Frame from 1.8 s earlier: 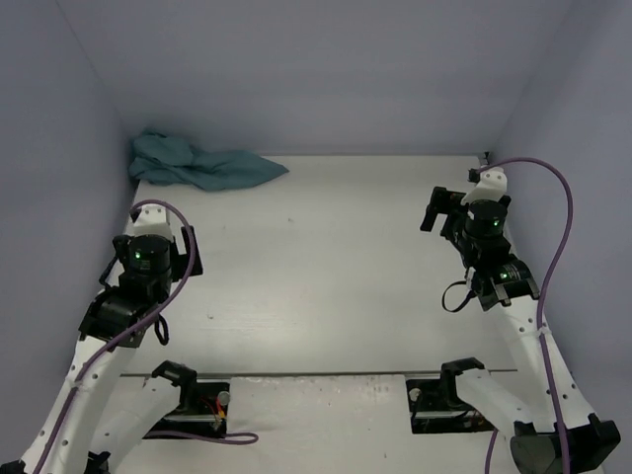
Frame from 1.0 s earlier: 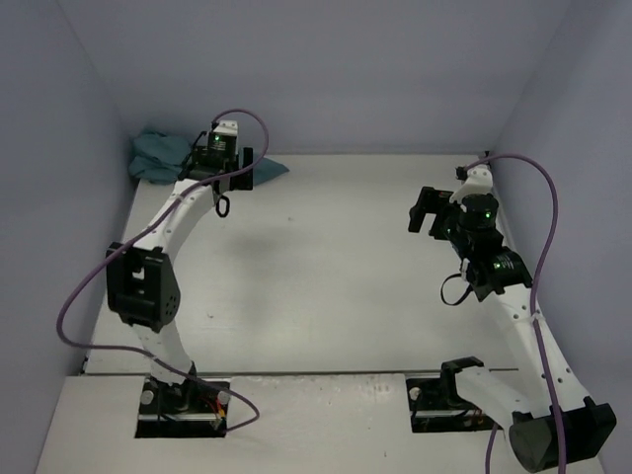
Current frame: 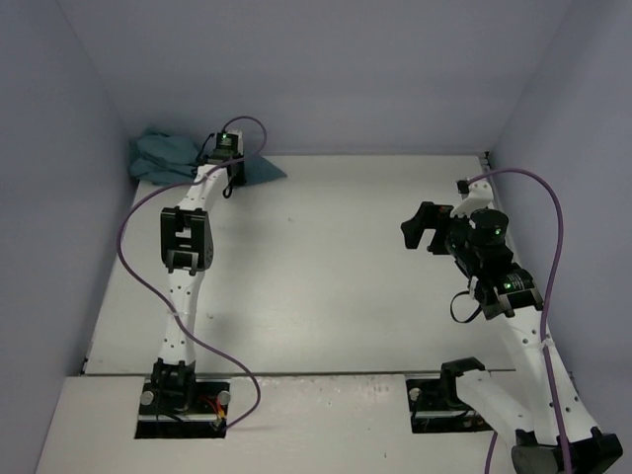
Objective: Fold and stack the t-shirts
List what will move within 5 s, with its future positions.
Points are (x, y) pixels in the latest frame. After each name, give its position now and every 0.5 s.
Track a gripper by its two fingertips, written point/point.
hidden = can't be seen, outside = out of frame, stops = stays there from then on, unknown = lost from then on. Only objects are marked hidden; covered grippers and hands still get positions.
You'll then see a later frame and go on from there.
teal t-shirt: (196, 162) (257, 173) (325, 184) (334, 262) (321, 295) stops
robot's left gripper: (236, 185)/(242, 185) (264, 203)/(267, 203) (282, 79)/(285, 80) (243, 175)/(247, 176) (174, 247)/(205, 237) (201, 283)/(230, 275) (240, 280)/(267, 275) (247, 278)/(266, 274) (251, 284)/(254, 283) (242, 278)/(245, 277) (230, 275)/(233, 274)
robot's right gripper: (402, 225)/(439, 226) (411, 220)/(450, 222) (414, 215)/(455, 217) (414, 218)/(454, 218) (364, 245)/(394, 241) (331, 244)/(359, 238) (323, 241)/(350, 235) (323, 242)/(350, 234) (320, 237)/(348, 229) (316, 242)/(333, 236) (320, 243)/(321, 242)

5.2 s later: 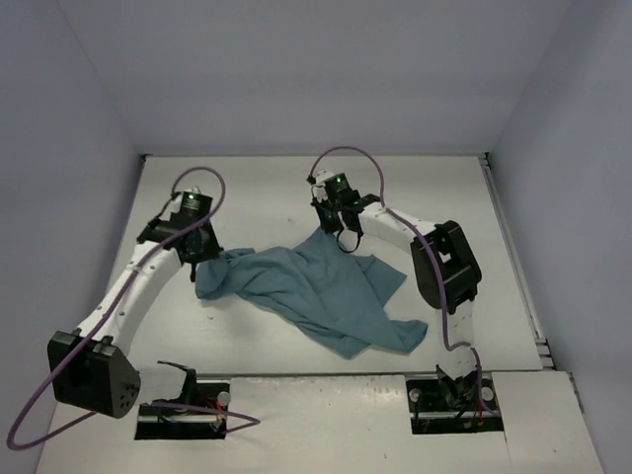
teal t-shirt: (318, 292) (323, 162) (307, 144) (318, 175) (322, 196) (299, 193) (297, 142) (313, 158) (303, 251) (289, 269) (301, 270)
robot's left gripper: (210, 255)/(213, 254) (132, 126)/(135, 124) (93, 84)/(97, 82) (74, 63)/(78, 62) (47, 60)/(52, 59) (110, 32)/(113, 31) (107, 24)/(111, 22) (34, 71)/(40, 72) (73, 53)/(78, 53) (201, 132)/(203, 131) (215, 130)/(233, 126)
robot's right gripper: (322, 226)/(324, 225) (433, 56)/(436, 56) (515, 44)/(520, 43) (573, 43)/(579, 43) (609, 47)/(615, 47) (482, 26)/(486, 25) (479, 24)/(483, 23) (628, 88)/outside (572, 88)/(577, 88) (421, 166)/(423, 165) (405, 156)/(412, 155)

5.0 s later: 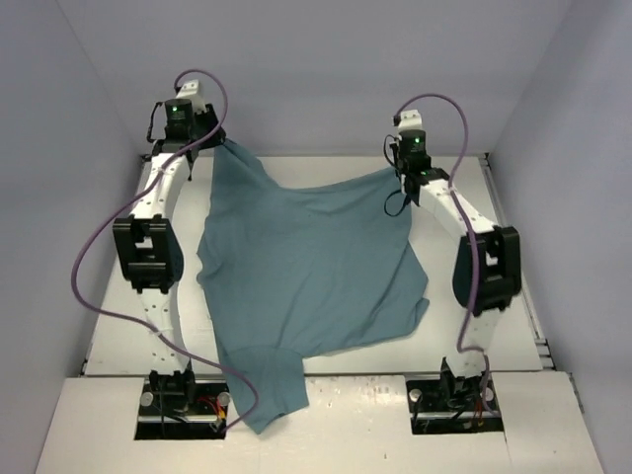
teal t-shirt: (301, 271) (300, 270) (300, 270) (301, 260) (301, 251) (301, 244) (301, 244) (314, 226) stops
robot's left gripper: (216, 135)/(226, 133) (201, 146)/(230, 140) (253, 249)/(282, 249) (260, 243)/(287, 242) (270, 207)/(295, 203) (230, 190)/(261, 186) (225, 257)/(254, 255) (234, 243)/(262, 240) (230, 230)/(259, 223) (200, 266)/(228, 253) (205, 267)/(231, 254)
robot's right gripper: (407, 161)/(411, 160) (413, 166)/(433, 166) (410, 254)/(429, 259) (426, 265)/(435, 270) (438, 262)/(443, 264) (409, 272)/(419, 274) (397, 265)/(406, 266) (422, 235)/(430, 237) (437, 216)/(448, 220) (449, 267)/(457, 273) (433, 267)/(441, 273)

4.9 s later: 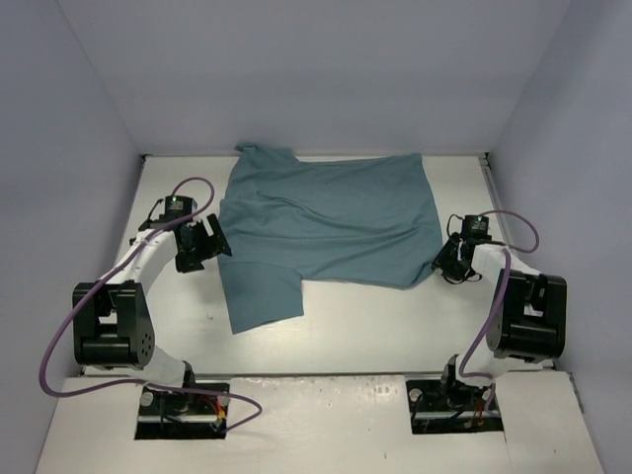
teal t-shirt: (316, 223) (316, 223) (316, 223) (317, 224) (317, 224) (313, 236) (312, 245) (312, 245) (311, 241) (311, 236) (309, 231)
robot's left gripper: (205, 267)/(231, 253) (209, 267)/(234, 253) (211, 272)/(236, 258) (216, 275)/(236, 263) (223, 265)/(230, 260) (220, 291)/(223, 290) (216, 310)/(219, 308) (214, 303)/(217, 301) (208, 291)/(211, 290) (206, 278)/(208, 276) (207, 258)/(210, 257)
robot's right gripper: (434, 267)/(442, 273) (429, 266)/(438, 272) (432, 269)/(436, 272) (443, 274)/(445, 276) (446, 277)/(448, 279) (449, 280)/(451, 281) (459, 279)/(461, 280) (459, 282)/(461, 283) (462, 275)/(464, 277) (466, 258)/(468, 259) (458, 244)/(460, 246)

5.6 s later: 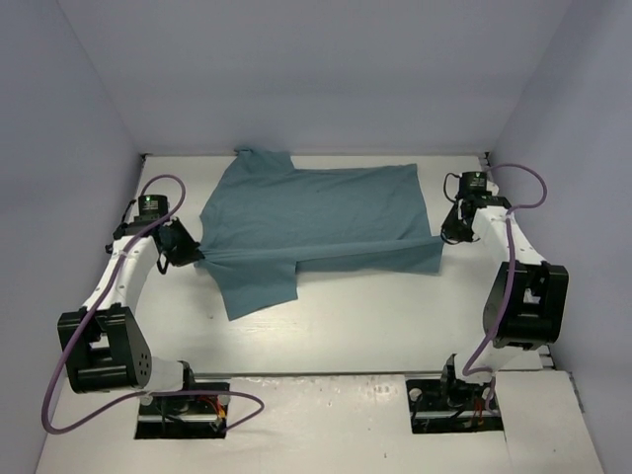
robot's left gripper: (199, 258)/(202, 256) (199, 257)/(201, 255) (201, 256)/(203, 254) (203, 243)/(205, 241) (192, 232)/(211, 218) (194, 258)/(207, 250) (196, 266)/(207, 259) (187, 278)/(199, 271) (221, 288)/(241, 279) (223, 317)/(241, 307) (224, 315)/(239, 306)
robot's right gripper: (449, 236)/(451, 238) (434, 230)/(436, 231) (431, 232)/(433, 233) (429, 228)/(431, 228) (428, 216)/(438, 218) (423, 249)/(428, 250) (424, 263)/(429, 264) (436, 269)/(440, 272) (386, 249)/(392, 250) (311, 282)/(318, 281) (288, 289)/(297, 287)

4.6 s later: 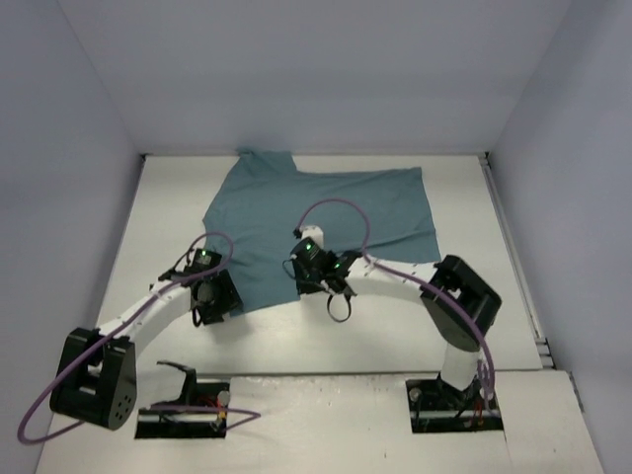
robot's left gripper: (222, 319)/(239, 309) (225, 313)/(240, 304) (227, 310)/(242, 301) (232, 307)/(240, 303) (235, 302)/(238, 301) (236, 238)/(239, 237) (245, 214)/(247, 213) (247, 205)/(249, 204) (250, 203)/(252, 202) (241, 190)/(260, 184) (220, 247)/(239, 238)
robot's right gripper: (298, 286)/(305, 285) (288, 289)/(297, 288) (297, 293)/(307, 291) (295, 296)/(303, 295) (293, 294)/(295, 293) (296, 230)/(298, 230) (295, 218)/(297, 218) (299, 213)/(301, 213) (303, 211)/(306, 211) (305, 208)/(314, 207) (277, 210)/(288, 203)

